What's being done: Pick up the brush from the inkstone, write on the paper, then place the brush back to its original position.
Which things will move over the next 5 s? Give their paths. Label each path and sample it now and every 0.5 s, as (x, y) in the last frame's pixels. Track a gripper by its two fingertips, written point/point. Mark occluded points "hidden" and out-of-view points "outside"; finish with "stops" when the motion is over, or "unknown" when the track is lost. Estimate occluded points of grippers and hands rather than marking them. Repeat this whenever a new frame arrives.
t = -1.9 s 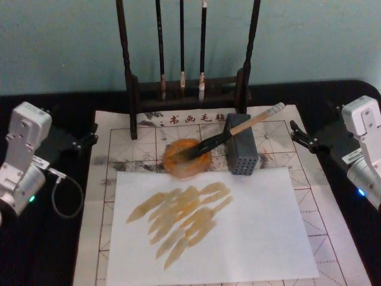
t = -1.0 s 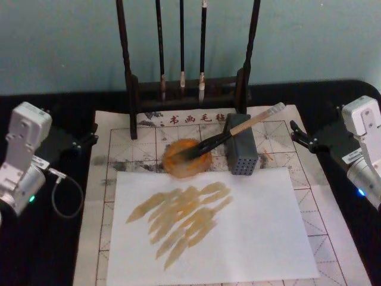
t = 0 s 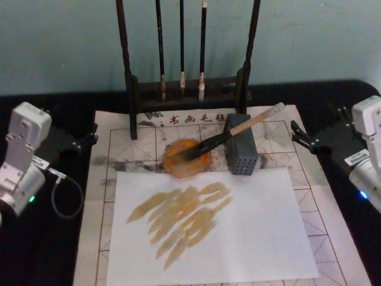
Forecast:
robot's right gripper: (295, 121)/(329, 104) (292, 128)/(325, 116) (276, 122)/(304, 118) (273, 112)/(289, 122) (272, 107)/(284, 120) (263, 106)/(274, 120) (260, 104)/(271, 118) (260, 104)/(270, 118) (260, 104)/(270, 118) (260, 104)/(270, 117) (262, 108)/(268, 114)

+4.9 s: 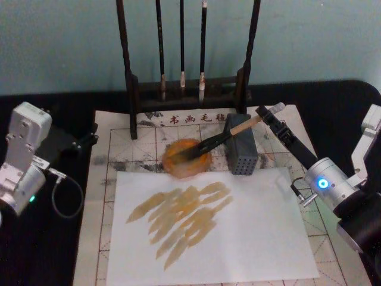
large calligraphy brush with wooden handle: (225, 135) (225, 135) (225, 134) (227, 130) (231, 131) (235, 137) (239, 148) (245, 159) (252, 162) (254, 160) (256, 161)
robot's right gripper: (262, 107)/(268, 115) (265, 111)/(267, 113) (265, 111)/(267, 113) (268, 105)/(269, 108) (272, 103)/(274, 105) (276, 102)/(278, 103) (273, 113)/(275, 113) (276, 122)/(278, 121) (281, 124)/(284, 122) stops

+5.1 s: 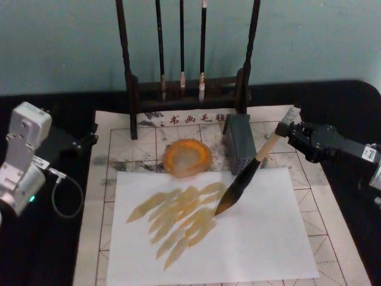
large calligraphy brush with wooden handle: (256, 161) (254, 167) (255, 170) (260, 166) (268, 162) (274, 152) (273, 142) (264, 130) (249, 125) (240, 121) (232, 121)
robot's right gripper: (280, 125)/(284, 121) (277, 131)/(281, 127) (278, 133)/(281, 130) (285, 130)/(288, 127) (292, 127)/(296, 124) (300, 120)/(304, 117) (302, 107)/(306, 104) (299, 95)/(302, 94) (288, 89)/(291, 89) (275, 90)/(278, 91) (269, 92)/(272, 94)

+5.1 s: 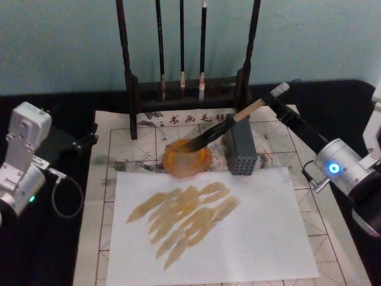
large calligraphy brush with wooden handle: (231, 122) (224, 126) (223, 127) (223, 129) (223, 132) stops
robot's right gripper: (268, 93)/(270, 95) (261, 98)/(264, 100) (260, 101)/(263, 103) (260, 104)/(263, 106) (262, 107)/(265, 109) (265, 109)/(268, 112) (264, 110)/(267, 113) (264, 110)/(267, 112) (263, 109)/(268, 113) (259, 105)/(270, 115) (258, 104)/(273, 117)

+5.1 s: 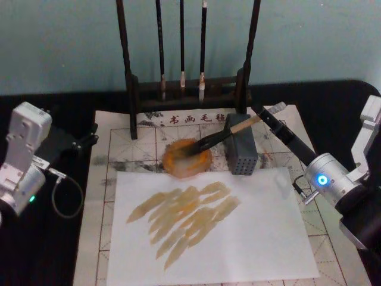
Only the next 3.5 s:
robot's right gripper: (258, 104)/(273, 117) (260, 104)/(275, 116) (261, 122)/(283, 124) (273, 127)/(302, 124) stops

